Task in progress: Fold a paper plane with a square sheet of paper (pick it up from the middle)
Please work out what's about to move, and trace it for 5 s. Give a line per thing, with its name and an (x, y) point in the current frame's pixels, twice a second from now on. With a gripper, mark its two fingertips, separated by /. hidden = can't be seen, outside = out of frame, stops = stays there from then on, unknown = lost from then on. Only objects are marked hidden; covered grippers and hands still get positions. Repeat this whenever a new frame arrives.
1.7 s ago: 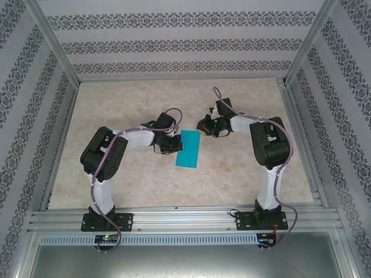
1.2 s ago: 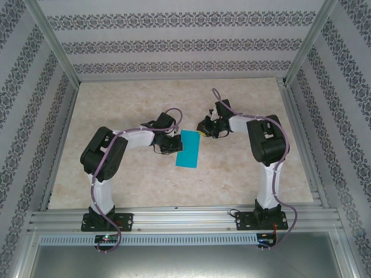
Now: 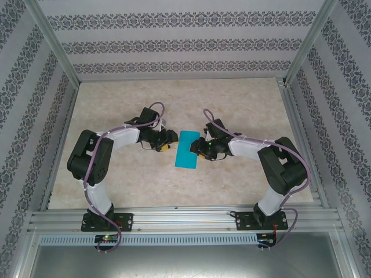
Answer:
robot's left gripper: (170, 147)/(178, 142) (172, 145)/(180, 140) (173, 146)/(180, 141) (174, 146)/(183, 142) (176, 150)/(185, 145) (178, 150)/(185, 146) (178, 149)/(186, 146) (173, 156)/(181, 152) (174, 159)/(183, 155) (175, 160)/(184, 156) (179, 159)/(187, 155)

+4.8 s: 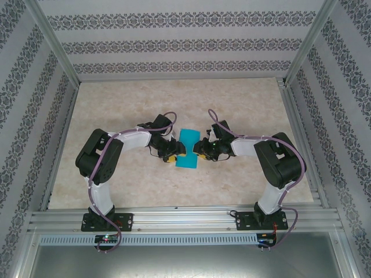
robot's left gripper: (177, 160)/(185, 156) (180, 157)/(188, 153) (183, 148)/(191, 143) (186, 144)/(187, 143) (184, 145)/(185, 144) (184, 145)/(185, 145) (184, 145)/(185, 145) (184, 146)/(185, 145) (178, 142)/(185, 139) (176, 152)/(178, 151) (180, 160)/(182, 159)
robot's right gripper: (194, 153)/(198, 155) (194, 153)/(198, 155) (194, 152)/(197, 155) (193, 149)/(199, 154) (191, 151)/(200, 151) (176, 162)/(188, 154) (176, 164)/(185, 157) (183, 159)/(184, 158) (191, 156)/(191, 156) (194, 153)/(195, 153) (195, 155)/(196, 156)

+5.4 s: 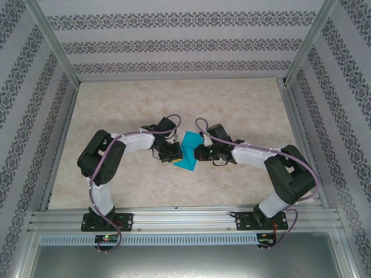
robot's left gripper: (180, 160)/(182, 160) (180, 161)/(182, 160) (180, 161)/(181, 160) (180, 161)/(181, 160) (180, 161)/(181, 160) (178, 155)/(181, 154) (187, 143)/(188, 143) (188, 147)/(189, 147) stops
robot's right gripper: (195, 155)/(196, 155) (196, 155)/(197, 154) (196, 156)/(198, 155) (196, 156)/(198, 156) (196, 155)/(197, 155) (196, 155)/(197, 155) (196, 155)/(197, 155) (195, 155)/(197, 155) (195, 155)/(197, 155) (195, 144)/(203, 145) (186, 155)/(187, 155)

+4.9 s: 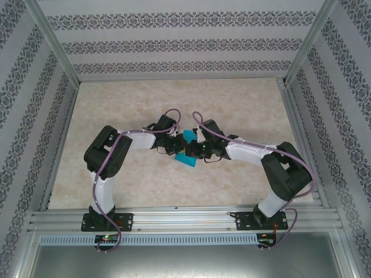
robot's right gripper: (186, 153)/(187, 153) (186, 158)/(187, 159) (187, 160)/(189, 161) (188, 163)/(190, 163) (189, 163)/(191, 163) (189, 166)/(191, 166) (189, 166)/(190, 167) (191, 169)/(193, 170) (194, 171)/(194, 171) (189, 166)/(189, 166) (190, 165)/(190, 165)

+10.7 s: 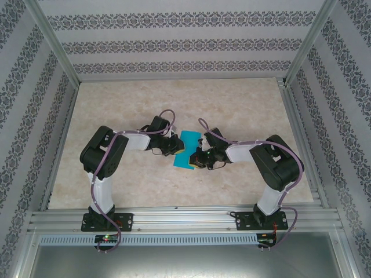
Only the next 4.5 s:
robot's left gripper: (183, 150)/(184, 149) (175, 143)/(176, 142) (184, 147)/(185, 146) (183, 150)/(184, 149) stops
robot's right gripper: (190, 164)/(190, 164) (190, 164)/(190, 164) (190, 164)/(190, 164) (189, 163)/(189, 163) (185, 158)/(185, 158) (187, 160)/(187, 160) (192, 168)/(192, 168) (196, 165)/(199, 167) (192, 156)/(197, 159) (191, 153)/(194, 156)

